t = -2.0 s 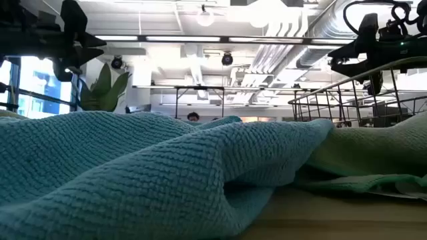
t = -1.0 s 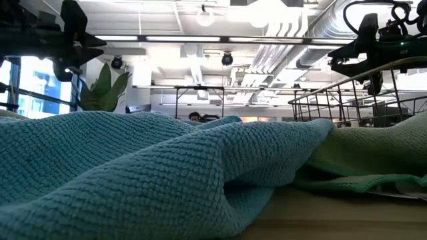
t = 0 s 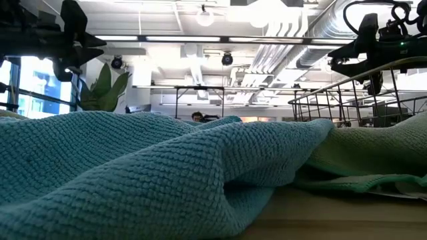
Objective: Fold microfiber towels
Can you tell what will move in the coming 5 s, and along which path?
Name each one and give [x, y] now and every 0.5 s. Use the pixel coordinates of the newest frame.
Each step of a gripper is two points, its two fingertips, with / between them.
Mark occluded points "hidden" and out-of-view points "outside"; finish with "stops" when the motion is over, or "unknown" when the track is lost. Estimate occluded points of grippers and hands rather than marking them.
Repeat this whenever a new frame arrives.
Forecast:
robot's left gripper: [103, 48]/[106, 41] [103, 48]/[106, 41] [103, 48]/[106, 41] [103, 48]/[106, 41] [103, 48]/[106, 41] [103, 48]/[106, 41] [103, 46]/[106, 39] [102, 45]/[105, 39] [105, 25]/[107, 19] [131, 5]/outside [159, 14]/[160, 8]
robot's right gripper: [327, 56]/[330, 68] [327, 56]/[330, 68] [327, 56]/[330, 68] [327, 54]/[330, 68] [329, 53]/[328, 68] [328, 58]/[328, 73] [328, 58]/[330, 72] [334, 38]/[336, 52] [320, 29]/[324, 41] [275, 13]/[281, 24] [239, 55]/[249, 62]

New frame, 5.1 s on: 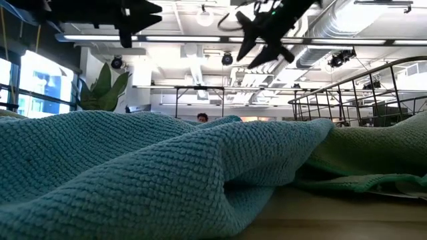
robot's left gripper: [162, 15]/[163, 8] outside outside outside outside outside outside outside outside outside outside
robot's right gripper: [236, 64]/[246, 71] [221, 99]/[233, 104] [232, 131]/[244, 132] [230, 149]/[242, 149] [207, 147]/[218, 149] [195, 139]/[205, 142] [219, 140]/[230, 139] [214, 155]/[227, 156] [155, 115]/[165, 122] [172, 137]/[183, 144] [190, 120]/[201, 124]

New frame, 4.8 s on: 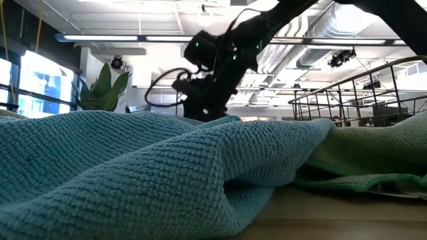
robot's right gripper: [181, 134]/[191, 140] [209, 132]/[220, 132] [177, 139]/[189, 144] [138, 104]/[147, 116] [178, 119]/[188, 124] [197, 131]/[207, 135] [190, 132]/[198, 133] [182, 155]/[191, 155] [171, 144]/[172, 145] [135, 74]/[135, 74] [116, 37]/[116, 37]

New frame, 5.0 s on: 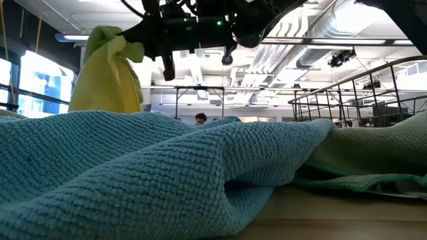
yellow microfiber towel: [107, 88] [83, 100] [60, 112] stops
blue microfiber towel: [228, 133] [228, 133] [228, 133] [228, 133] [228, 133] [228, 133] [228, 133] [229, 132] [234, 125] [245, 112] [257, 96]
robot's right gripper: [116, 37]/[116, 37] [105, 51]/[105, 51] [91, 35]/[97, 61] [167, 74]/[176, 84] [211, 113]/[222, 120] [221, 148]/[230, 151] [222, 154]/[226, 156] [232, 155]/[232, 155] [234, 106]/[234, 106] [244, 49]/[244, 49] outside

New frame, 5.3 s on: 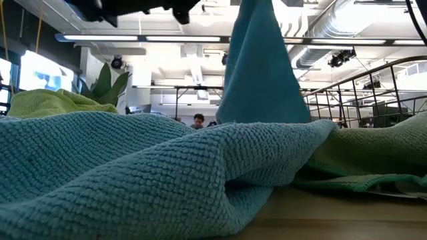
blue microfiber towel: [262, 89] [266, 87] [264, 84] [252, 84] [234, 86] [230, 85] [228, 82] [221, 85] [211, 89] [200, 91] [202, 90]
robot's left gripper: outside outside outside outside [210, 61]/[195, 40] [194, 52]/[178, 26] [205, 34]/[198, 16] [214, 39]/[214, 39] [200, 31]/[200, 31] [188, 45]/[188, 45] [186, 50]/[186, 50]
robot's right gripper: outside outside outside outside outside outside outside [254, 2]/[254, 2] [237, 15]/[237, 15] [231, 30]/[231, 30] [235, 37]/[235, 37]

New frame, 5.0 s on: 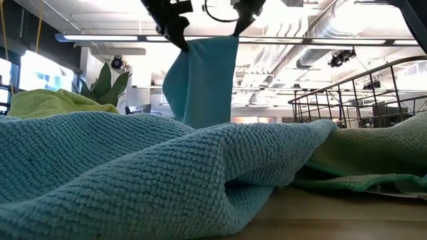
blue microfiber towel: [202, 90] [212, 94] [222, 98] [232, 101] [227, 97] [230, 94] [236, 92] [248, 88] [247, 87] [244, 87] [242, 87]
robot's left gripper: [186, 50]/[186, 50] [185, 72]/[185, 72] [185, 74]/[185, 73] [207, 62]/[208, 58] [238, 30]/[239, 24] [241, 36]/[241, 29] [237, 38]/[237, 31] [240, 33]/[240, 29] [251, 53]/[251, 49] [241, 68]/[241, 65] [231, 75]/[231, 75]
robot's right gripper: [235, 37]/[235, 37] [245, 60]/[245, 60] [245, 58]/[245, 58] [241, 47]/[241, 47] [245, 28]/[245, 28] [245, 29]/[245, 29] [249, 22]/[249, 22] [253, 15]/[253, 15] [253, 15]/[253, 15] [255, 17]/[255, 17] [255, 18]/[255, 18]

